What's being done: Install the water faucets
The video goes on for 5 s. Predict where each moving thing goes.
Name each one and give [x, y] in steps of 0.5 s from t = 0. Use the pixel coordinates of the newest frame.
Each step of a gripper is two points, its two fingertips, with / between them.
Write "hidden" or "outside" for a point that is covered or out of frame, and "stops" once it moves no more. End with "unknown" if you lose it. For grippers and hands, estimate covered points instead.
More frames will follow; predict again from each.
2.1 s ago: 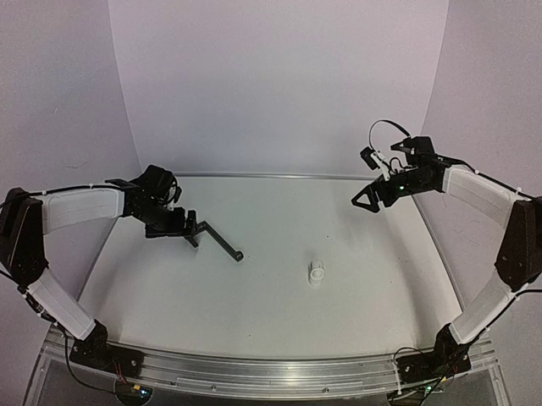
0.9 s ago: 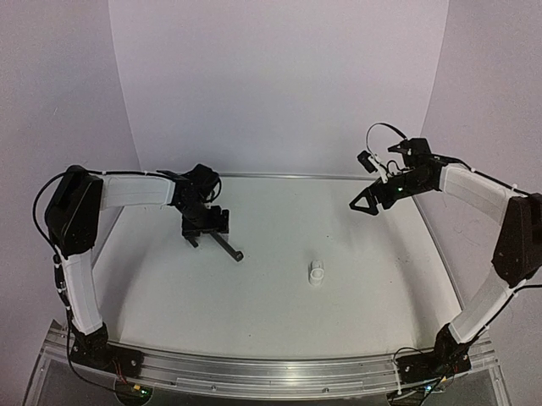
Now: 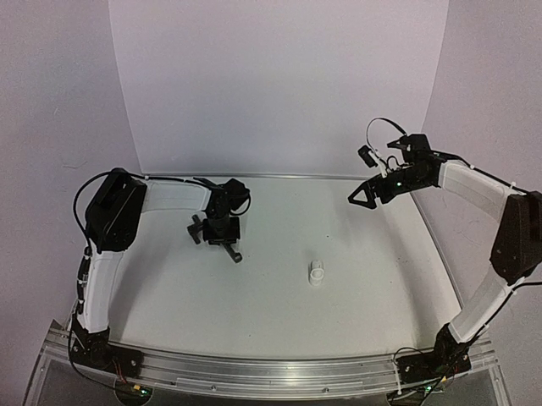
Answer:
dark metal faucet: [213, 236] [226, 231] [239, 226] [277, 221] [290, 218] [289, 215] [289, 214] [291, 210] [291, 206] [286, 211] [281, 209]
robot's left gripper: [220, 243]/[231, 243] [226, 249]/[230, 249] [236, 242]/[240, 244] [264, 245]/[267, 249] [277, 243]/[280, 248] [278, 240]/[281, 244] [275, 239]/[277, 243] [257, 220]/[283, 250] [248, 206]/[270, 232] [263, 215]/[276, 236] [284, 215]/[291, 231]
robot's right gripper: [346, 199]/[358, 190] [345, 194]/[356, 186] [340, 183]/[346, 184] [322, 185]/[323, 192] [311, 193]/[309, 198] [307, 199]/[306, 200] [307, 198]/[306, 199] [307, 193]/[307, 193] [311, 181]/[310, 180] [305, 189]/[304, 188] [305, 186]/[303, 185]

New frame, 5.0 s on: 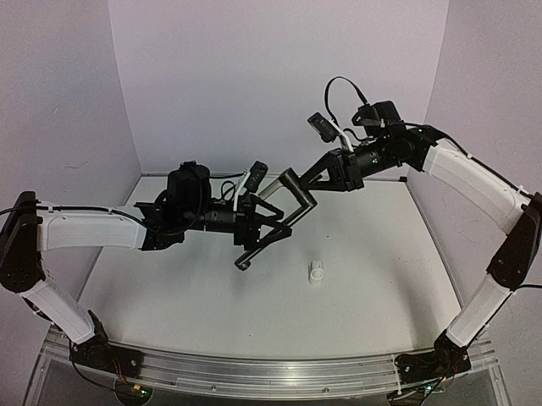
dark metal faucet: [281, 209] [278, 210] [275, 204] [274, 198] [273, 194] [272, 194] [271, 195] [271, 196] [271, 197] [258, 210] [234, 231]
robot's left gripper: [284, 215]/[291, 231] [290, 206]/[295, 221] [295, 205]/[298, 215] [294, 192]/[299, 203] [289, 184]/[295, 195] [275, 188]/[283, 203] [276, 190]/[288, 208] [280, 211]/[288, 225] [284, 215]/[287, 220] [268, 226]/[272, 231] [243, 247]/[248, 250]
robot's right gripper: [305, 186]/[303, 185] [302, 186]/[300, 185] [300, 182]/[298, 181] [298, 175]/[296, 175] [296, 170]/[294, 170] [295, 169]/[293, 169] [294, 174]/[293, 174] [295, 174]/[293, 174] [296, 175]/[294, 175] [304, 167]/[297, 163] [320, 247]/[317, 220]

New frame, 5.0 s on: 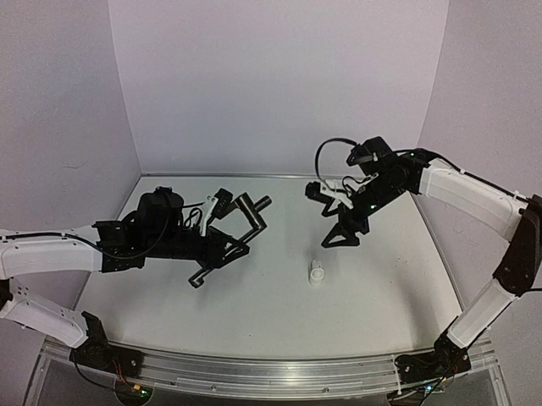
dark metal faucet: [233, 233] [225, 250] [225, 250] [228, 250] [229, 250] [231, 251] [237, 253] [244, 254] [253, 251] [261, 248] [264, 248]
white plastic elbow fitting: [316, 272] [316, 272] [316, 272] [316, 272] [316, 272] [318, 260] [318, 222] [320, 199] [325, 204] [329, 210] [331, 217]
robot's left gripper: [243, 247]/[248, 250] [234, 264]/[240, 266] [234, 265]/[239, 266] [238, 264]/[243, 265] [238, 265]/[244, 267] [238, 266]/[244, 268] [240, 269]/[244, 272] [250, 269]/[252, 275] [256, 270]/[256, 278] [267, 272]/[266, 279] [269, 271]/[268, 279]
robot's right gripper: [320, 247]/[317, 220] [330, 268]/[313, 241] [333, 278]/[310, 261] [327, 278]/[305, 264] [321, 283]/[304, 272] [318, 283]/[309, 277] [308, 247]/[301, 237] [323, 210]/[317, 195] [343, 217]/[338, 199] [333, 225]/[328, 207] [334, 236]/[329, 219]

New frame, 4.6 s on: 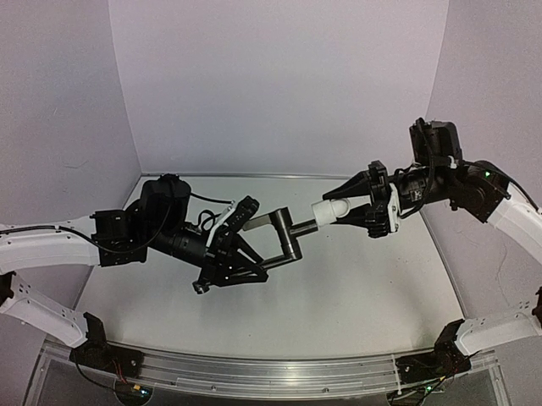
dark metal faucet: [263, 247] [264, 249] [266, 250] [264, 252] [261, 251] [258, 252] [247, 256] [243, 253] [251, 241] [258, 241] [263, 252]
white plastic elbow fitting: [330, 211] [331, 219] [331, 221] [329, 224] [324, 222] [317, 225] [307, 234] [304, 231] [309, 208] [323, 207] [340, 224]
robot's left gripper: [269, 270]/[268, 278] [269, 271]/[269, 279] [273, 275]/[272, 283] [269, 275]/[269, 283] [267, 272]/[267, 281] [262, 271]/[263, 280] [250, 272]/[251, 282] [246, 268]/[247, 278] [251, 257]/[254, 267] [262, 260]/[263, 270] [272, 276]/[272, 285]
robot's right gripper: [332, 227]/[327, 210] [334, 238]/[330, 221] [331, 239]/[327, 222] [331, 243]/[326, 226] [327, 244]/[320, 226] [319, 244]/[313, 231] [307, 248]/[304, 243] [303, 243]/[301, 241] [308, 224]/[304, 220] [335, 209]/[329, 192] [341, 239]/[337, 223]

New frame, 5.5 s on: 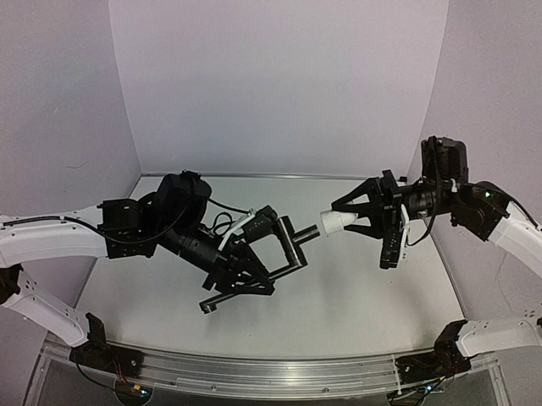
dark metal faucet: [268, 261] [270, 263] [271, 264] [269, 265] [270, 262] [271, 258] [267, 251] [259, 242] [251, 244] [249, 251] [251, 252]
white plastic elbow fitting: [338, 221] [337, 228] [338, 233] [337, 234] [338, 233] [338, 230] [333, 225] [321, 220] [313, 223] [311, 225] [315, 218]
robot's left gripper: [275, 286]/[274, 292] [277, 291]/[275, 296] [278, 293]/[276, 296] [276, 295]/[274, 296] [277, 289]/[275, 293] [277, 283]/[276, 289] [273, 273]/[274, 281] [262, 257]/[264, 267] [258, 257]/[261, 267] [251, 262]/[253, 270] [262, 278]/[263, 282]
robot's right gripper: [339, 233]/[338, 219] [340, 241]/[340, 228] [340, 245]/[341, 233] [339, 248]/[339, 235] [341, 246]/[342, 234] [342, 247]/[339, 230] [334, 246]/[328, 229] [319, 236]/[316, 229] [310, 226]/[306, 222] [340, 198]/[329, 157] [356, 244]/[349, 195]

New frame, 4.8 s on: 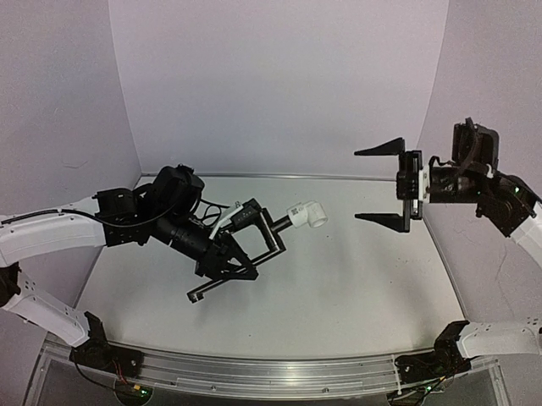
dark metal faucet: [246, 250] [255, 257] [261, 263] [266, 263] [266, 256] [263, 250] [256, 241] [255, 243] [253, 251] [260, 260] [266, 265]
white plastic elbow fitting: [307, 214] [322, 225] [330, 235] [334, 238] [329, 228] [324, 223] [313, 216] [314, 220] [308, 216] [320, 226] [332, 236]
robot's left gripper: [255, 272]/[257, 277] [266, 287]/[266, 289] [271, 286]/[271, 288] [273, 291]/[274, 294] [272, 281]/[273, 286] [268, 270]/[270, 278] [258, 254]/[261, 264] [256, 256]/[259, 266] [256, 269]/[260, 276] [269, 282]/[270, 287] [274, 291]/[274, 295]
robot's right gripper: [360, 224]/[355, 163] [353, 251]/[346, 213] [345, 264]/[336, 237] [340, 258]/[333, 241] [334, 247]/[327, 230] [325, 239]/[319, 225] [315, 218]/[311, 213] [314, 202]/[307, 198] [343, 198]/[331, 147] [348, 250]/[332, 205] [340, 257]/[327, 227]

